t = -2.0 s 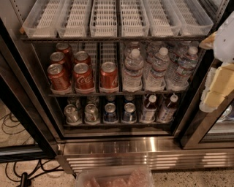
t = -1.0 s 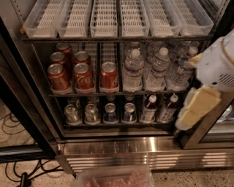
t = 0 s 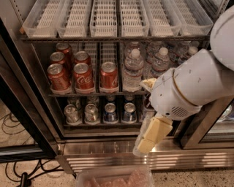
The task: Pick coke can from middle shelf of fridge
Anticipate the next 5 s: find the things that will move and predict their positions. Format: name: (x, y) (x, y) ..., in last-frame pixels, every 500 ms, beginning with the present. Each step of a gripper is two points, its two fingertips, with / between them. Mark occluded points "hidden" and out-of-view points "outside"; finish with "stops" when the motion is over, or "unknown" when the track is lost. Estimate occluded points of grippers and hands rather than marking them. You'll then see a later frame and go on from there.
robot gripper: (136, 154)/(140, 84) (118, 158)/(129, 89) (101, 153)/(116, 87) (85, 144)/(103, 83) (73, 141)/(97, 83) (58, 149)/(92, 92) (51, 148)/(93, 96) (51, 141)/(95, 91) (50, 140)/(95, 92) (52, 126)/(87, 93) (52, 117)/(86, 90)

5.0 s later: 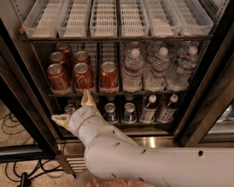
robot gripper: (52, 117)/(86, 90) (51, 118)/(93, 85) (53, 114)/(92, 86) (55, 108)/(87, 86) (56, 104)/(88, 84) (56, 101)/(88, 82) (57, 96)/(88, 79) (60, 93)/(91, 76) (64, 89)/(94, 74) (67, 86)/(96, 73) (68, 83)/(97, 71)

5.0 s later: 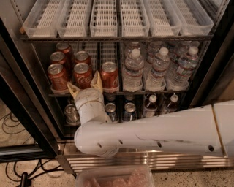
red coke can: (84, 77) (84, 77) (84, 77) (84, 77) (83, 78) (83, 77) (83, 75) (90, 74) (98, 72) (95, 72) (94, 76)
red coke can: (84, 65) (84, 65) (84, 65) (84, 65) (84, 64) (83, 64) (83, 65) (83, 69) (83, 77) stops
robot gripper: (68, 83)/(97, 71) (69, 80)/(97, 70) (72, 78)/(94, 70) (72, 78)/(94, 71) (71, 78)/(93, 71) (71, 77)/(93, 70) (70, 75)/(93, 68) (77, 76)/(100, 67) (84, 75)/(106, 63) (82, 74)/(102, 60) (80, 78)/(100, 64)

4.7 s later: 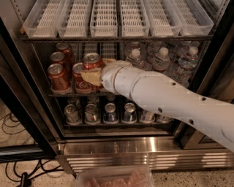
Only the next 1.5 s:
red coke can: (94, 72) (93, 79) (93, 85) (93, 94)
robot gripper: (81, 73)/(101, 60) (80, 80)/(100, 66) (79, 87)/(99, 72) (79, 98)/(99, 80)

